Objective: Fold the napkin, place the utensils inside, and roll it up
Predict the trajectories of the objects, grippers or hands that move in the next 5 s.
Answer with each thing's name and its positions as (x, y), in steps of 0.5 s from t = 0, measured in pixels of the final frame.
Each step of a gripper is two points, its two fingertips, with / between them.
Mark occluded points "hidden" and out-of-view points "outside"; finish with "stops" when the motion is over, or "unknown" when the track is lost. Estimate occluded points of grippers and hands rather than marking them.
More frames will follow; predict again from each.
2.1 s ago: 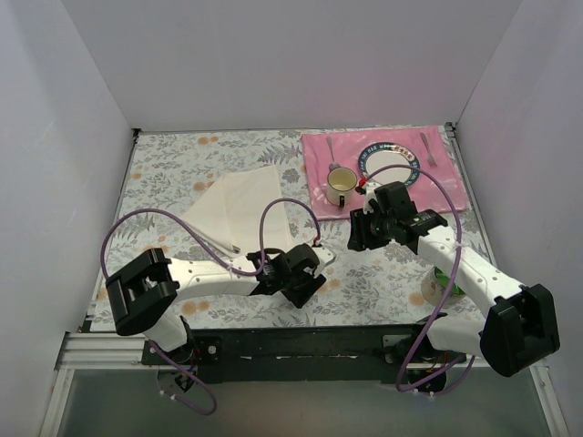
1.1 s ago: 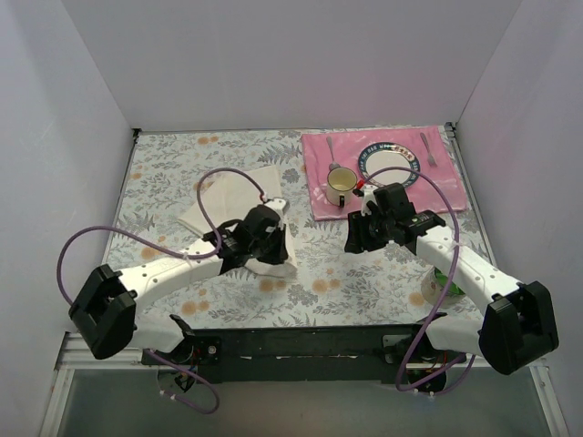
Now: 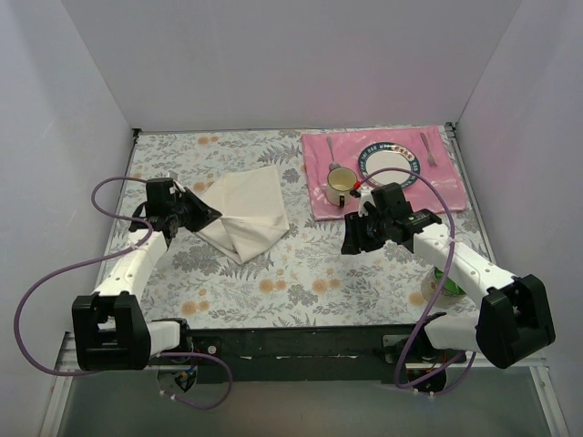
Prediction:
robot's left gripper: (219, 214)/(220, 212) (205, 211)/(206, 209) (194, 212)/(194, 210) (191, 216)/(192, 214) (175, 223)/(188, 203) (195, 206)/(211, 197) (188, 213)/(204, 204) (190, 211)/(201, 205) (190, 212)/(198, 208) (193, 210)/(195, 210) (183, 207)/(185, 206)
robot's right gripper: (342, 251)/(353, 248) (341, 250)/(352, 247) (340, 250)/(351, 247) (339, 251)/(351, 248) (338, 252)/(350, 249) (337, 251)/(348, 248) (337, 251)/(347, 248) (337, 251)/(347, 248) (337, 251)/(347, 247) (337, 251)/(347, 247) (324, 248)/(335, 245)

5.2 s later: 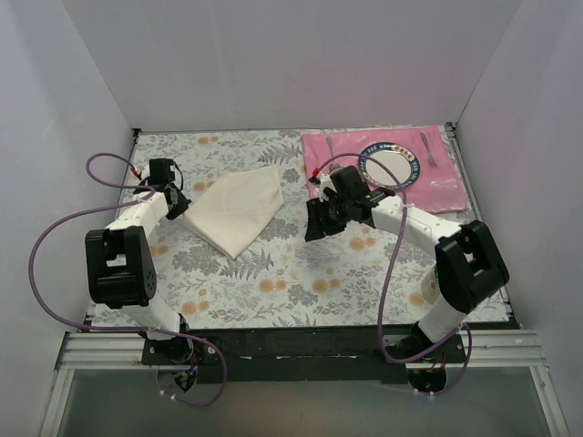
robot's left gripper: (181, 211)/(182, 210) (184, 206)/(185, 205) (180, 216)/(185, 213) (186, 205)/(192, 199) (199, 223)/(202, 218) (190, 226)/(198, 217) (165, 216)/(175, 196) (159, 243)/(163, 224) (163, 240)/(167, 219) (185, 247)/(189, 222) (194, 246)/(196, 223)
robot's right gripper: (305, 238)/(316, 235) (273, 224)/(279, 221) (263, 213)/(269, 211) (249, 216)/(256, 214) (253, 218)/(259, 216) (266, 203)/(276, 198) (223, 233)/(235, 214) (216, 256)/(222, 237) (217, 250)/(223, 232) (220, 243)/(222, 235) (219, 240)/(220, 238)

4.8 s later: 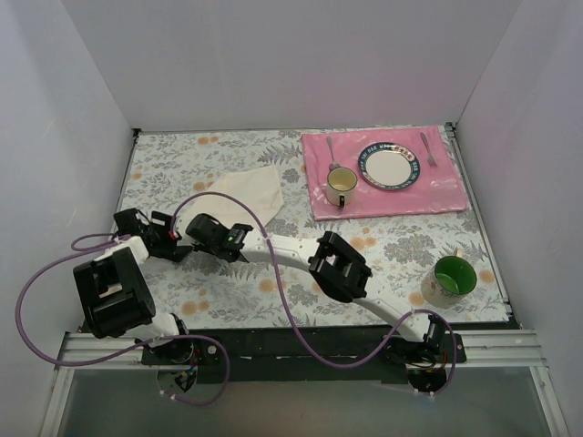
robot's left gripper: (192, 246)/(194, 222) (198, 241)/(199, 223) (199, 235)/(199, 232) (198, 235)/(198, 233) (198, 236)/(199, 234) (197, 237)/(197, 235) (187, 233)/(192, 219) (195, 237)/(205, 216) (204, 238)/(212, 220) (207, 234)/(208, 232) (207, 230)/(208, 228)
robot's right gripper: (220, 241)/(221, 239) (219, 238)/(219, 238) (219, 240)/(219, 238) (215, 252)/(222, 235) (213, 249)/(218, 238) (215, 244)/(215, 244) (220, 240)/(220, 240) (228, 237)/(228, 237) (227, 237)/(227, 237) (225, 242)/(230, 238) (222, 263)/(231, 238)

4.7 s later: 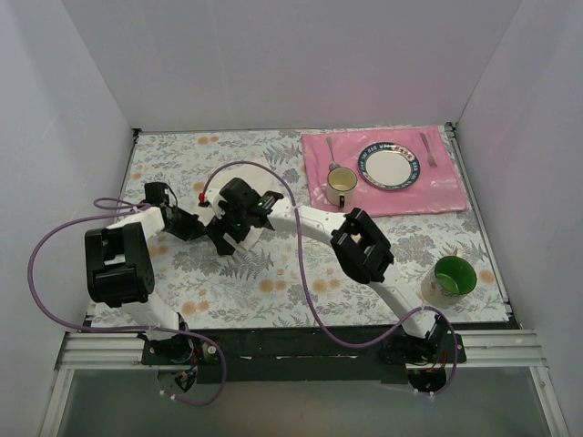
white cloth napkin: (238, 206) (238, 205) (238, 205) (239, 203) (240, 202) (240, 202) (240, 202) (241, 200) (242, 195) stops
robot's left gripper: (207, 231)/(208, 229) (208, 232)/(209, 229) (206, 232)/(207, 230) (202, 232)/(204, 229) (195, 225)/(204, 213) (209, 228)/(212, 225) (217, 231)/(219, 228) (218, 225)/(220, 223) (219, 218)/(220, 216) (221, 218)/(222, 216) (217, 228)/(221, 220)
robot's right gripper: (219, 253)/(232, 233) (223, 255)/(230, 233) (228, 240)/(229, 238) (226, 237)/(226, 237) (236, 230)/(236, 230) (236, 234)/(236, 234) (236, 233)/(236, 233) (236, 230)/(236, 230) (236, 226)/(239, 225) (237, 222)/(249, 212) (230, 245)/(240, 223)

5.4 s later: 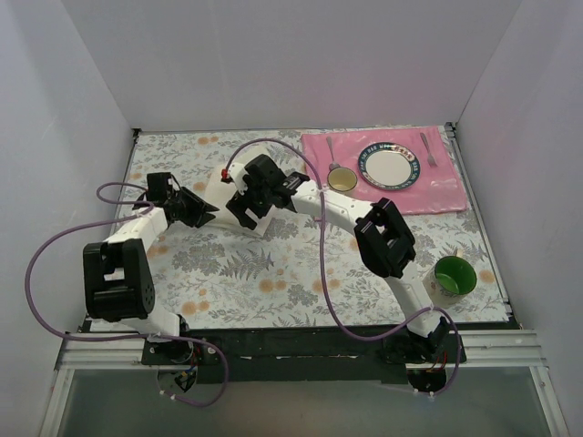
white cloth napkin: (244, 192) (244, 192) (243, 193) (243, 194) (242, 195) (241, 203) (239, 210) stops
robot's left gripper: (215, 216)/(218, 209) (211, 221)/(214, 216) (201, 222)/(207, 210) (193, 234)/(198, 213) (203, 242)/(206, 219) (213, 249)/(215, 226) (209, 252)/(212, 235) (207, 244)/(208, 242) (208, 239)/(209, 237) stops
robot's right gripper: (241, 225)/(254, 204) (244, 233)/(253, 217) (232, 241)/(240, 218) (236, 234)/(240, 219) (236, 227)/(236, 227) (232, 235)/(232, 235) (224, 246)/(224, 246) (223, 247)/(223, 247) (220, 256)/(228, 239) (220, 247)/(224, 234) (218, 250)/(225, 232)

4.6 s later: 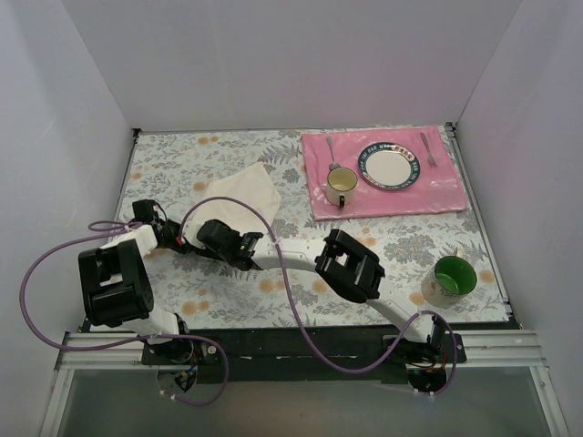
white cloth napkin: (236, 208) (236, 208) (236, 208) (237, 208) (238, 206) (238, 205) (239, 205) (242, 204) stops
robot's left gripper: (208, 240)/(209, 238) (208, 239)/(208, 237) (207, 239)/(208, 237) (201, 240)/(203, 233) (197, 237)/(200, 229) (218, 239)/(219, 237) (220, 228)/(221, 226) (223, 223)/(223, 222) stops
robot's right gripper: (219, 247)/(224, 234) (218, 251)/(225, 232) (222, 241)/(225, 234) (221, 237)/(221, 237) (228, 234)/(228, 234) (230, 234)/(230, 234) (230, 234)/(230, 234) (230, 232)/(230, 232) (232, 221)/(244, 212) (236, 232)/(247, 215) (257, 225)/(260, 221)

